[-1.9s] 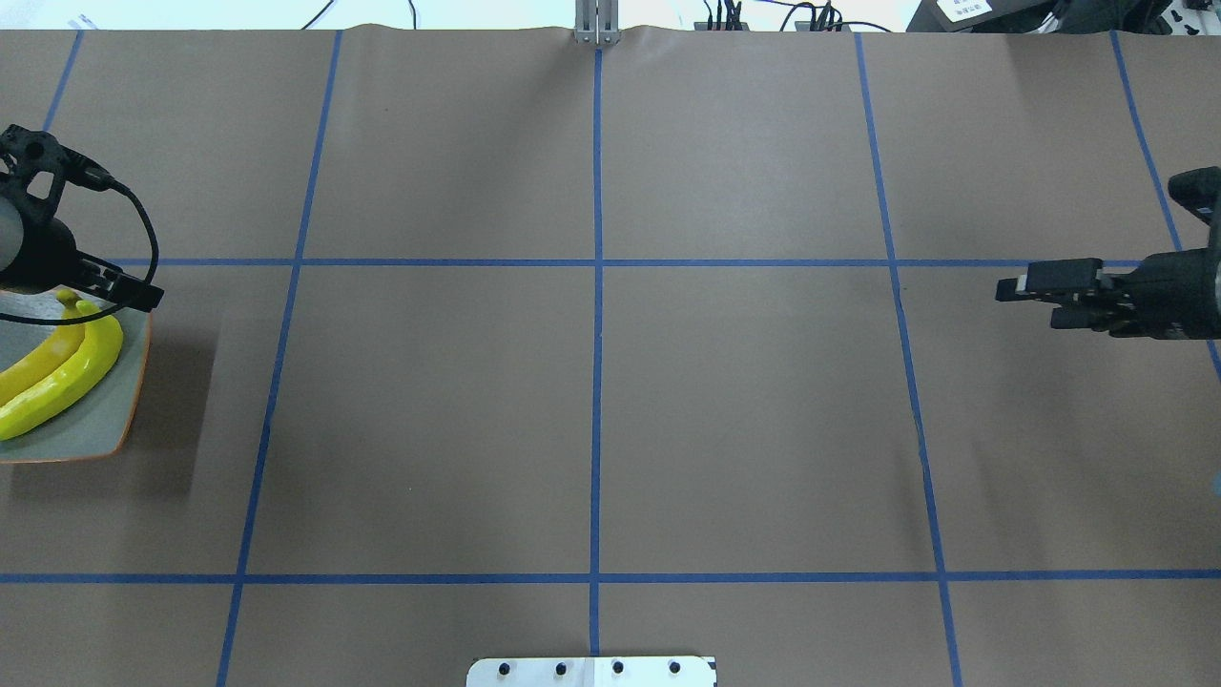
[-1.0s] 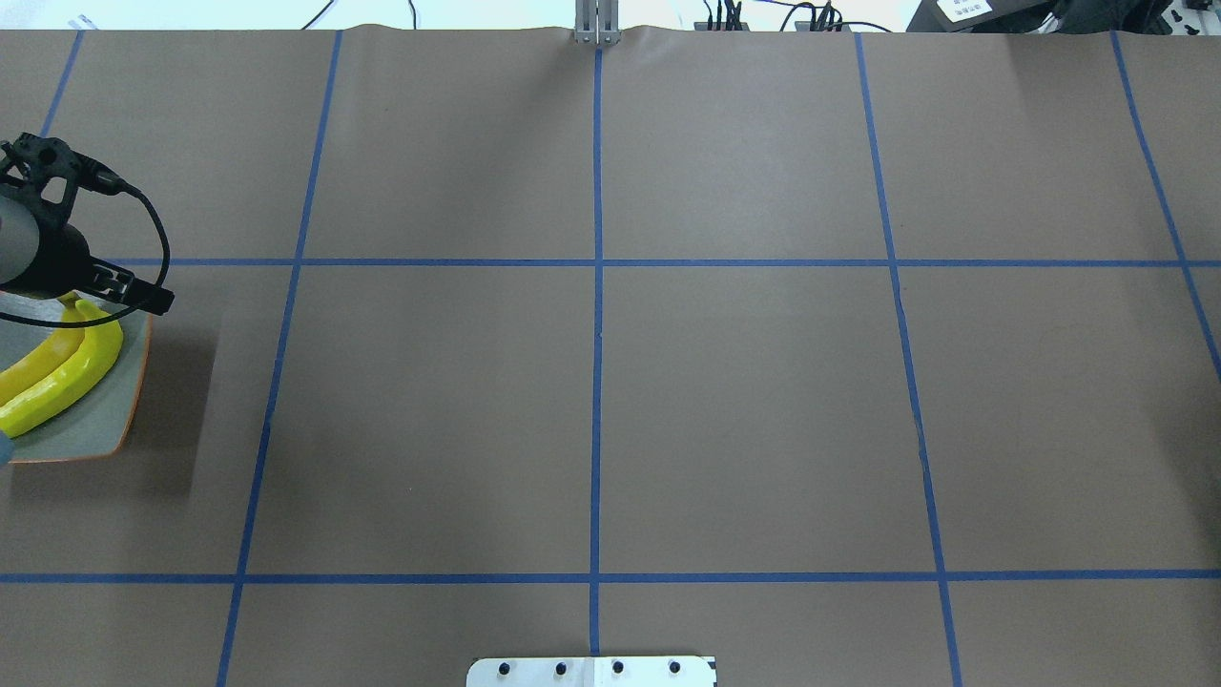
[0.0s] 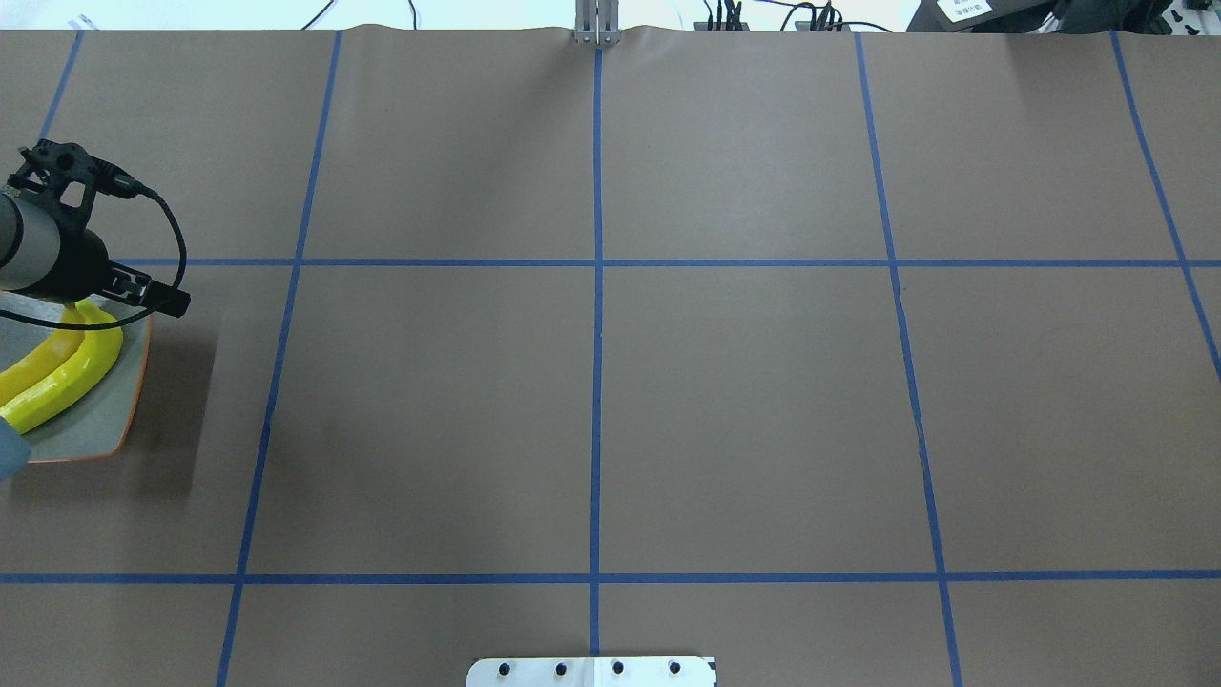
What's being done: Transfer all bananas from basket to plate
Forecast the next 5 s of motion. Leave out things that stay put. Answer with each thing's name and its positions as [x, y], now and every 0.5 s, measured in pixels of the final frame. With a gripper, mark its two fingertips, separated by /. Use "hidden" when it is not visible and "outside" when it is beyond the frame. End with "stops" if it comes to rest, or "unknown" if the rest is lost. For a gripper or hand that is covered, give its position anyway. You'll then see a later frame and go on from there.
yellow banana: hidden hidden hidden hidden hidden hidden hidden hidden [1060, 181] [805, 219] [724, 247]
robot's left gripper: [110, 277]/[182, 304] [111, 277]/[183, 304] [112, 276]/[184, 303] [112, 276]/[184, 303] [112, 275]/[184, 303] [112, 278]/[183, 305] [137, 267]/[209, 291] [293, 250]/[364, 255] [401, 230]/[470, 217] [484, 215]/[551, 184] [548, 233]/[615, 192]
robot's right gripper: outside outside outside outside outside outside outside [1193, 236]/[1215, 238] [950, 221]/[972, 227] [787, 273]/[811, 279] [693, 308]/[718, 313]

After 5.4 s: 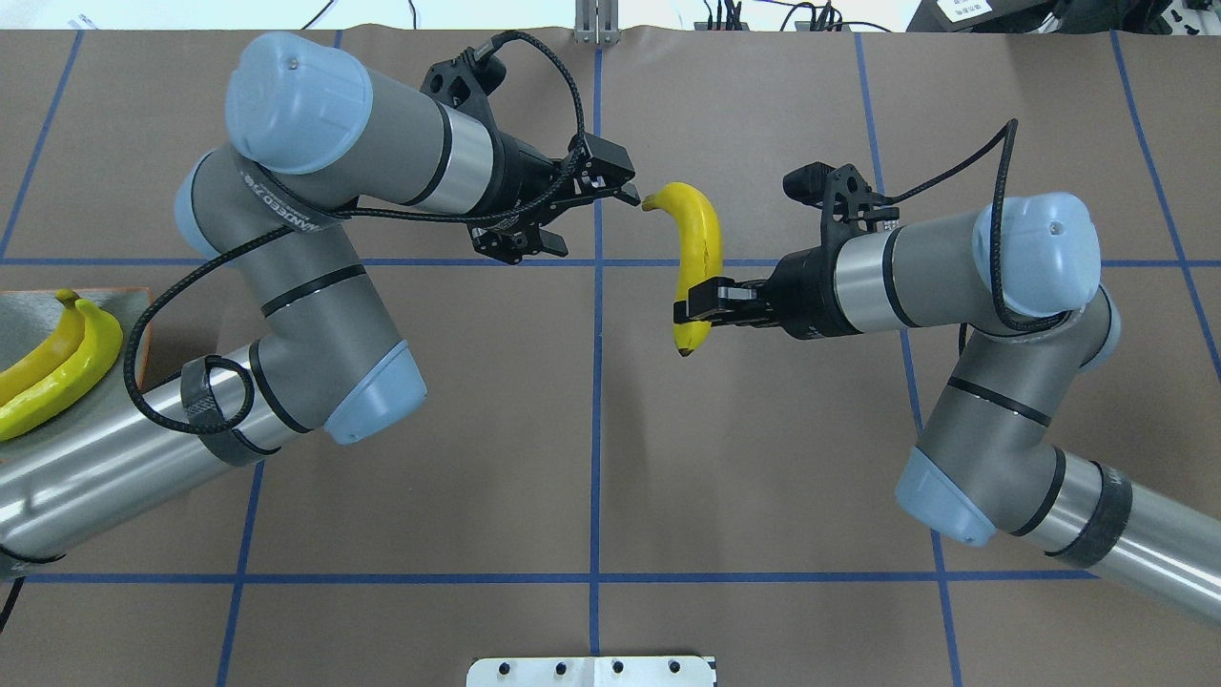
yellow banana: [693, 260] [656, 282] [648, 289] [645, 294] [646, 298] [573, 310] [453, 326] [310, 270] [90, 197] [2, 181] [4, 247]
robot's left gripper: [582, 254]/[646, 205] [602, 261]/[666, 212] [613, 264]/[675, 216] [618, 267]/[681, 220] [640, 263]/[669, 241] [620, 274]/[648, 253] [464, 287]/[491, 277] [294, 233]/[322, 235] [107, 178]/[139, 190] outside outside/[5, 281]
robot's right gripper: [665, 321]/[690, 324] [636, 335]/[662, 338] [630, 338]/[656, 340] [626, 343]/[653, 344] [626, 345]/[652, 346] [649, 349]/[707, 352] [697, 359]/[754, 361] [732, 356]/[788, 359] [751, 348]/[805, 353] stops

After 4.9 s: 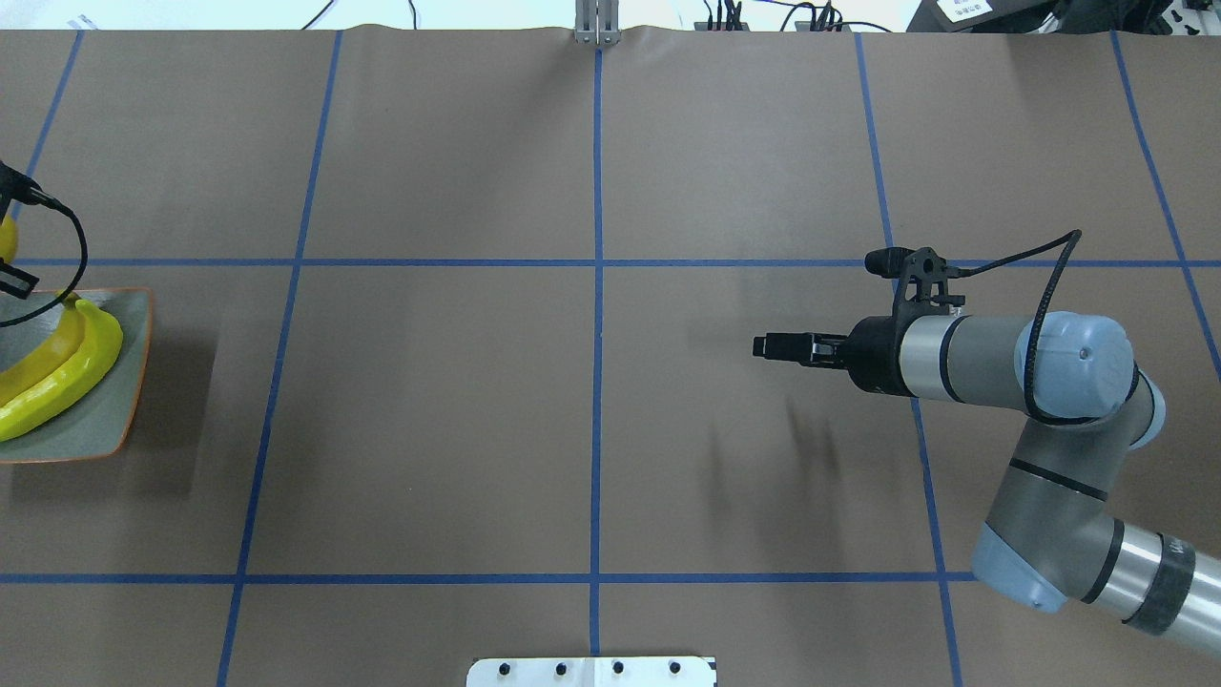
yellow banana: [4, 242] [8, 283] [15, 315] [22, 328] [24, 337] stops
robot's left gripper: outside/[2, 274] outside/[13, 316] outside/[23, 328] outside/[47, 334] outside/[62, 324] [32, 275]/[118, 313] [102, 278]/[186, 304] [117, 276]/[199, 301] stops
robot's right gripper: [757, 347]/[811, 353] [755, 347]/[810, 353] [754, 346]/[808, 353] [747, 342]/[801, 350] [747, 338]/[802, 346] [830, 319]/[885, 331] [1061, 276]/[1120, 287] outside outside outside outside

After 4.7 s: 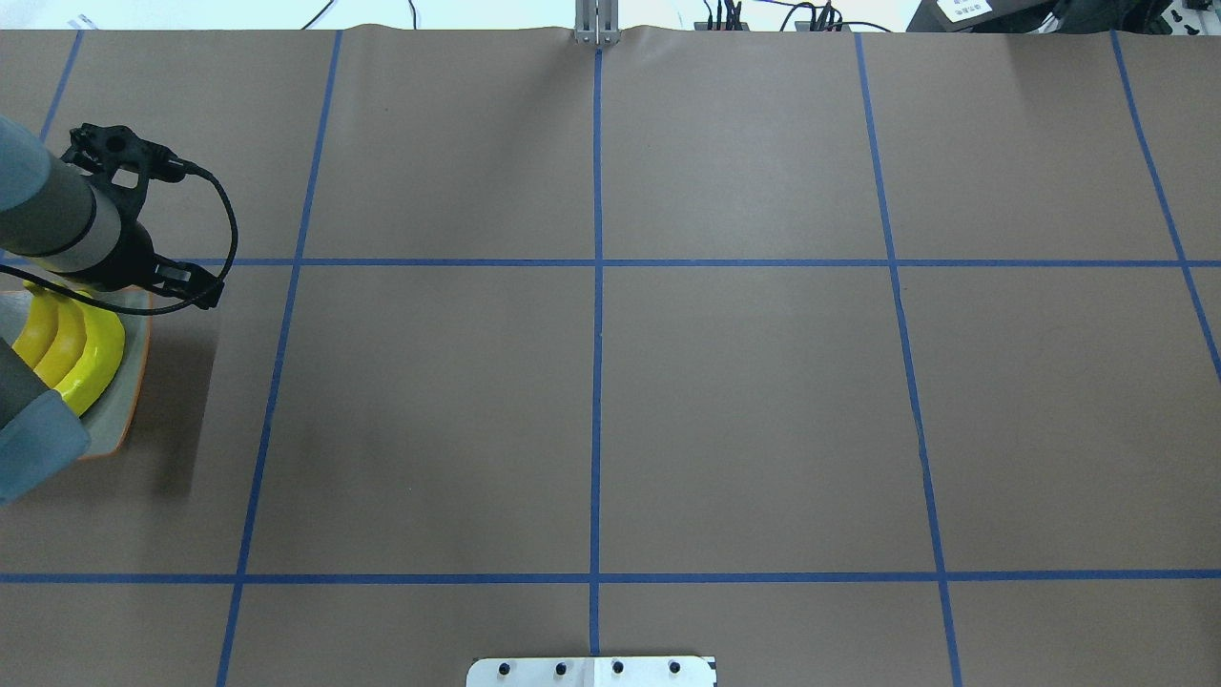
bright yellow bent banana: hidden hidden hidden hidden hidden hidden [1217, 177] [1105, 158] [954, 148] [834, 161] [725, 225]
robot's left gripper: [122, 276]/[205, 299] [123, 278]/[205, 300] [127, 275]/[209, 298] [128, 275]/[210, 297] [136, 274]/[217, 296] [162, 267]/[244, 285] [243, 249]/[320, 254] [321, 237]/[394, 232] [386, 235]/[457, 221] [449, 236]/[520, 217] [510, 244]/[581, 225]
robot's right gripper: outside outside outside outside outside outside outside [1093, 143]/[1122, 154] [928, 116]/[959, 131] [806, 156]/[834, 175] [722, 211]/[749, 229]

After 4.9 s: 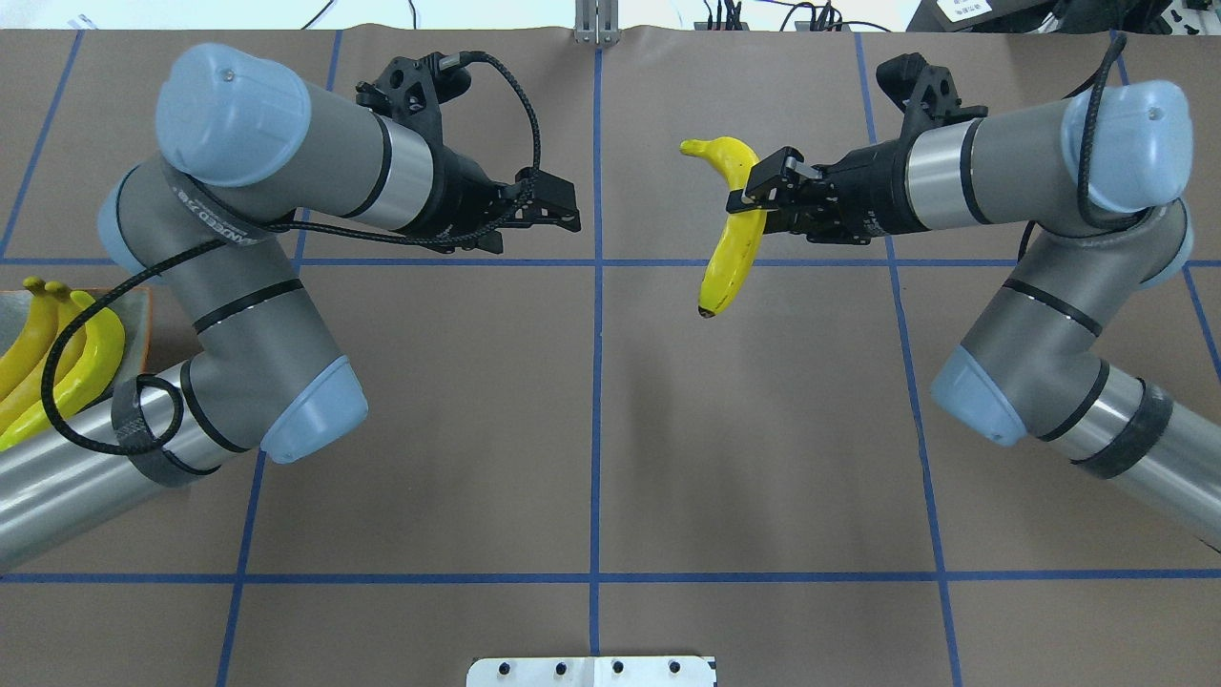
bright yellow bent banana: [733, 219] [678, 260] [660, 271] [645, 275] [629, 285] [626, 288] [624, 293] [622, 297] [542, 299] [366, 284] [227, 287]
robot's left gripper: [502, 242]/[573, 223] [562, 278]/[636, 266] [577, 294]/[651, 293] [586, 300]/[660, 303] [597, 309]/[671, 313] [601, 311]/[669, 315] [621, 316]/[653, 318] [620, 316]/[650, 317] [551, 311]/[578, 313] [373, 292]/[400, 302] [178, 315]/[207, 330]
robot's right gripper: [730, 206]/[757, 224] [673, 247]/[701, 263] [659, 256]/[688, 272] [643, 256]/[673, 271] [628, 267]/[659, 282] [626, 269]/[656, 283] [626, 273]/[656, 288] [628, 267]/[682, 292] [669, 256]/[728, 286] [702, 257]/[760, 285] [712, 257]/[770, 284]

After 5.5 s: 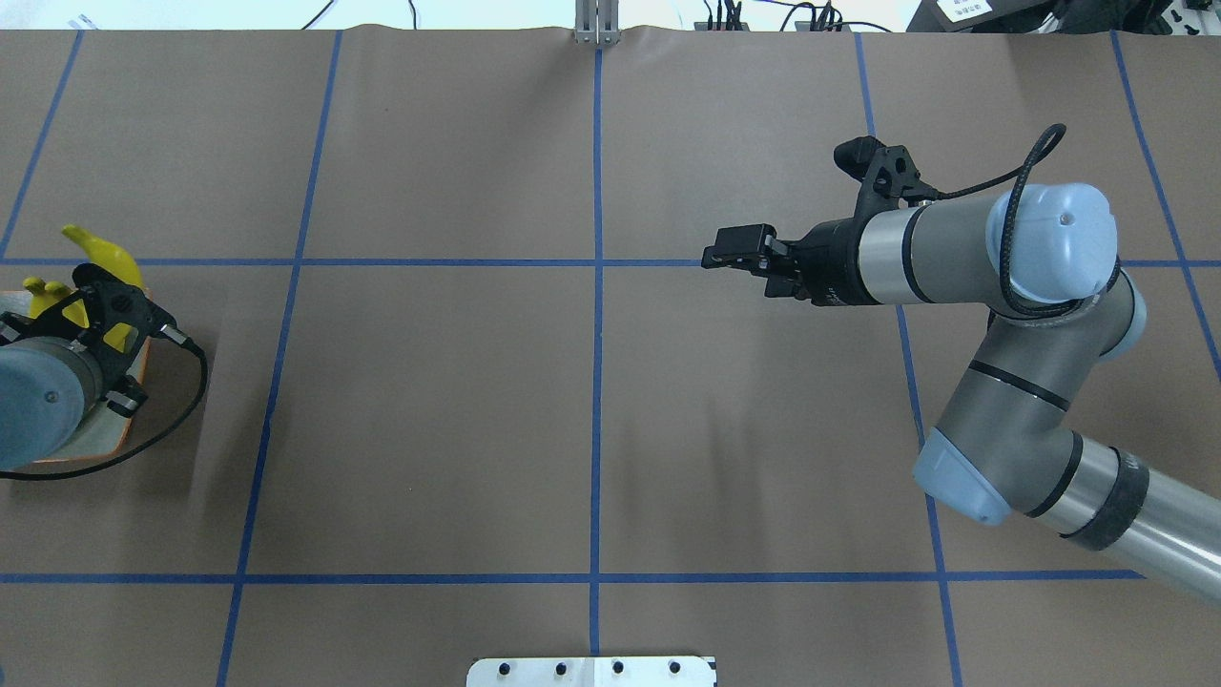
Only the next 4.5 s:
bright yellow bent banana: [109, 300] [79, 327] [84, 354] [86, 364] [86, 365] [89, 365] [84, 372] stops
robot's left gripper: [74, 343]/[104, 361] [24, 367]/[51, 389] [31, 390]/[54, 413] [35, 402]/[57, 425] [37, 404]/[59, 426] [40, 404]/[62, 427] [57, 380]/[114, 437] [127, 356]/[189, 413] [194, 337]/[267, 385] [196, 289]/[281, 318]
robot's right gripper: [707, 260]/[765, 287] [701, 259]/[759, 286] [697, 261]/[755, 288] [696, 263]/[754, 289] [695, 264]/[753, 291] [694, 262]/[753, 289] [696, 261]/[755, 288] [700, 260]/[758, 287] [739, 248]/[796, 277] [863, 234]/[921, 252]

